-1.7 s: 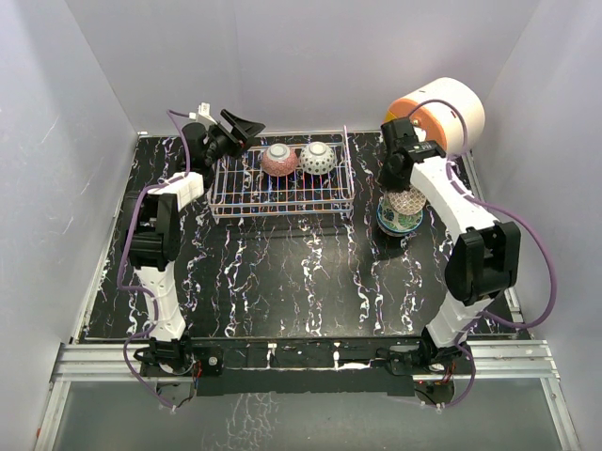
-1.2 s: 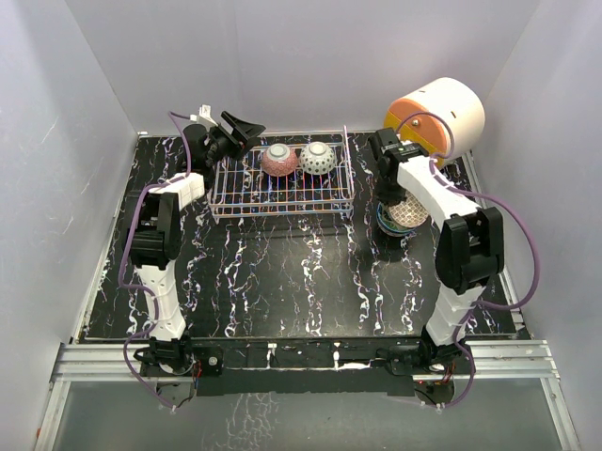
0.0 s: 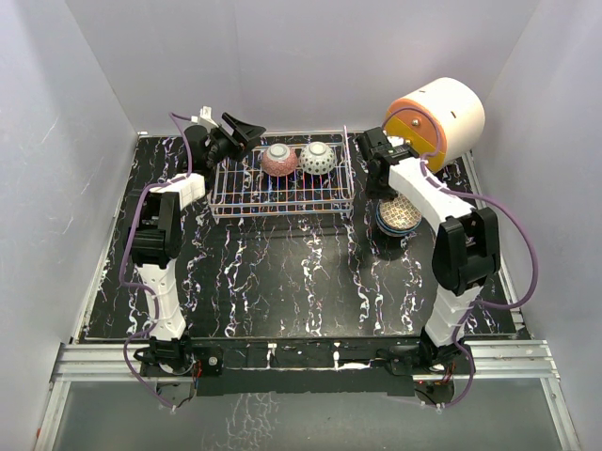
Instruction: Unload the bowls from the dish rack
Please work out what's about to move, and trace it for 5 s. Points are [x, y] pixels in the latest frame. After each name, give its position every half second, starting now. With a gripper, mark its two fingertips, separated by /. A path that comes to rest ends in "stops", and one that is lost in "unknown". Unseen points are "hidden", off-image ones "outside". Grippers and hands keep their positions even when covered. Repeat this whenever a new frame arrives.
pink floral bowl: [279, 160] [280, 160] [281, 161] [283, 160] [284, 160] [286, 160] [286, 156] [286, 151] [286, 146] [287, 139] [290, 140]
robot's left gripper: [258, 142]/[265, 129] [268, 158]/[288, 150] [271, 133]/[298, 134] [274, 146]/[300, 151] [278, 145]/[293, 148] [278, 144]/[291, 146] [267, 144]/[279, 143] [263, 143]/[272, 138] [274, 140]/[278, 133] [278, 133]/[280, 126] [282, 134]/[284, 128]
robot's right gripper: [377, 198]/[383, 199] [372, 174]/[385, 177] [355, 165]/[382, 172] [356, 167]/[382, 173] [360, 170]/[384, 177] [358, 170]/[380, 177] [355, 173]/[376, 180] [342, 161]/[361, 168] [313, 144]/[326, 150] [299, 136]/[310, 141] [295, 133]/[301, 136]

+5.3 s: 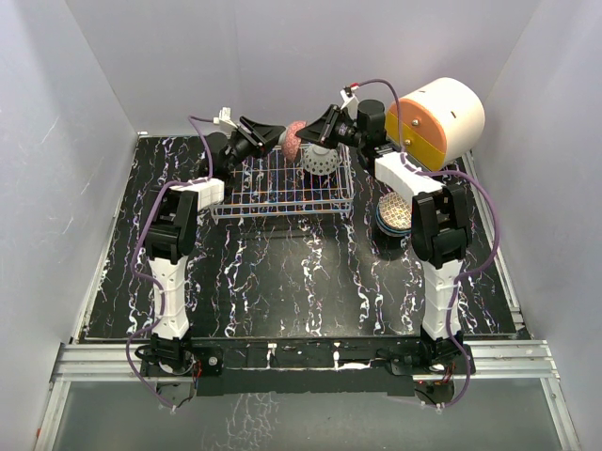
pink floral bowl: [292, 140] [302, 140] [319, 134] [361, 146] [394, 177] [401, 202] [401, 211] stops
robot's left gripper: [284, 135]/[286, 129] [280, 135]/[283, 125] [265, 138]/[269, 127] [266, 145]/[272, 134] [268, 146]/[275, 135] [269, 147]/[275, 137] [269, 150]/[275, 140] [269, 152]/[275, 142] [269, 152]/[276, 142] [274, 154]/[284, 143] [310, 146]/[335, 151]
robot's right gripper: [297, 134]/[297, 134] [296, 143]/[297, 143] [315, 131]/[316, 131] [353, 136]/[354, 136] [380, 174]/[381, 174] [381, 195]/[382, 195] [385, 210]/[386, 209] [383, 206]/[384, 206] [380, 202]/[384, 202] [382, 192]/[388, 192] [363, 173]/[391, 174]

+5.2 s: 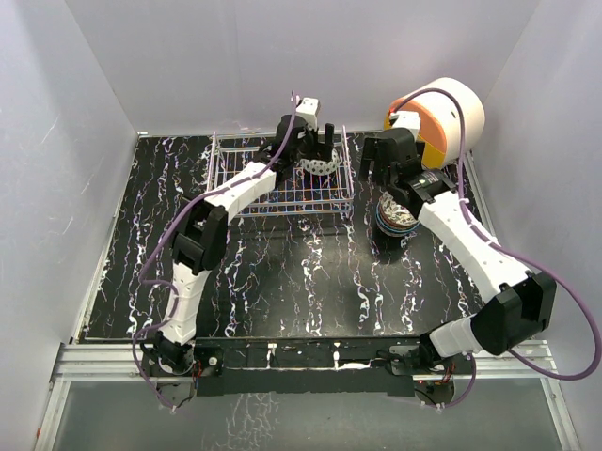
white dotted bowl with red interior: [321, 159] [321, 159] [321, 159] [322, 159] [321, 158] [312, 155] [303, 152] [300, 145] [300, 138] stops
robot's left gripper: [306, 138]/[333, 144] [304, 149]/[329, 159] [311, 143]/[335, 151] [318, 144]/[331, 148] [316, 145]/[328, 149] [284, 144]/[294, 142] [285, 144]/[292, 139] [289, 142]/[292, 136] [290, 133]/[291, 128] stops
robot's right gripper: [367, 167]/[397, 170] [369, 167]/[398, 170] [372, 168]/[400, 171] [373, 169]/[400, 172] [370, 173]/[396, 175] [362, 176]/[386, 177] [332, 152]/[353, 154] [322, 140]/[337, 145] [314, 135]/[324, 141] [310, 136]/[317, 142] [311, 141]/[317, 148]

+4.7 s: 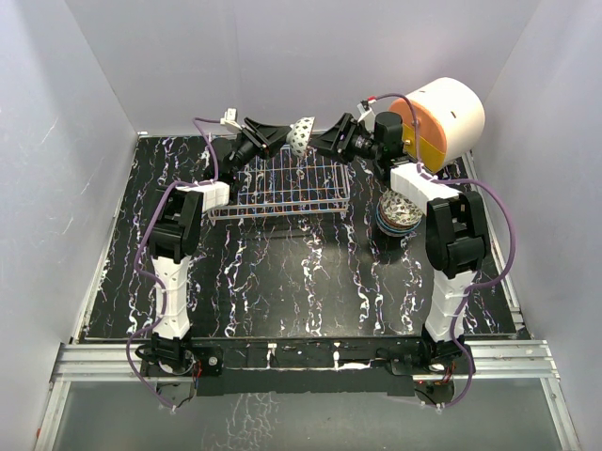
white dotted bowl with red interior: [300, 137] [300, 138] [299, 141] [299, 142] [300, 142] [301, 142] [305, 144] [319, 145] [364, 147] [395, 176] [416, 199]
robot's left gripper: [290, 134]/[291, 128] [290, 134]/[291, 129] [291, 138]/[292, 132] [292, 139]/[292, 133] [292, 139]/[293, 133] [293, 141]/[293, 135] [292, 142]/[292, 134] [290, 145]/[292, 136] [289, 147]/[293, 138] [291, 140]/[294, 131] [294, 142]/[297, 134]
robot's right gripper: [310, 143]/[318, 149] [311, 140]/[317, 146] [310, 128]/[316, 134] [307, 128]/[313, 134] [304, 131]/[309, 137] [305, 137]/[305, 138] [304, 139]/[304, 139] [315, 139]/[315, 139] [352, 142]/[353, 143] [384, 169]/[385, 169] [397, 195]/[398, 195]

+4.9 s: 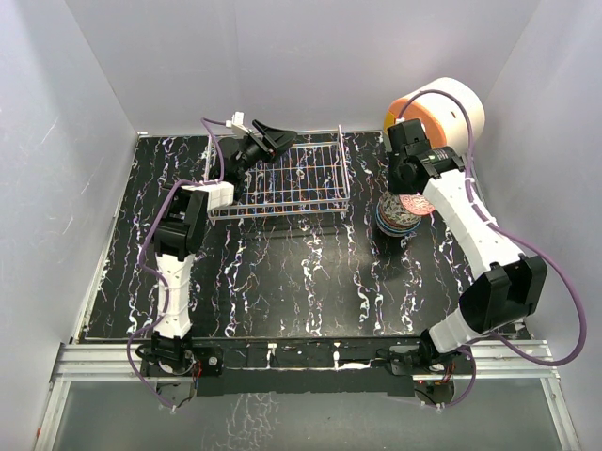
white dotted bowl with red interior: [418, 197] [413, 202] [408, 205] stops
robot's left gripper: [293, 142]/[297, 134] [296, 143]/[299, 135] [296, 144]/[299, 135] [296, 144]/[299, 135] [296, 144]/[299, 135] [296, 143]/[299, 135] [296, 150]/[301, 142] [291, 142]/[312, 139] [276, 139]/[299, 136] [278, 139]/[300, 136] [256, 136]/[278, 129]
robot's right gripper: [396, 190]/[398, 190] [392, 196]/[393, 196] [388, 197]/[389, 197] [385, 201]/[386, 201] [387, 202]/[388, 202] [383, 202]/[393, 201] [382, 183]/[390, 183] [359, 165]/[375, 166] [378, 171]/[400, 176] [407, 175]/[429, 184] [408, 174]/[430, 183]

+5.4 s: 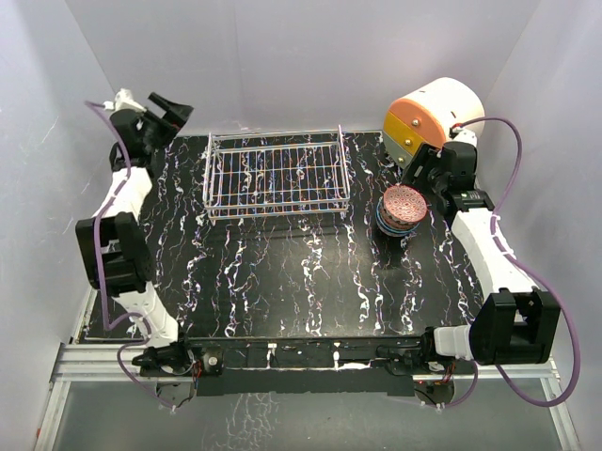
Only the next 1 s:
robot's left gripper: [179, 125]/[194, 108] [182, 156]/[196, 139] [190, 171]/[207, 155]

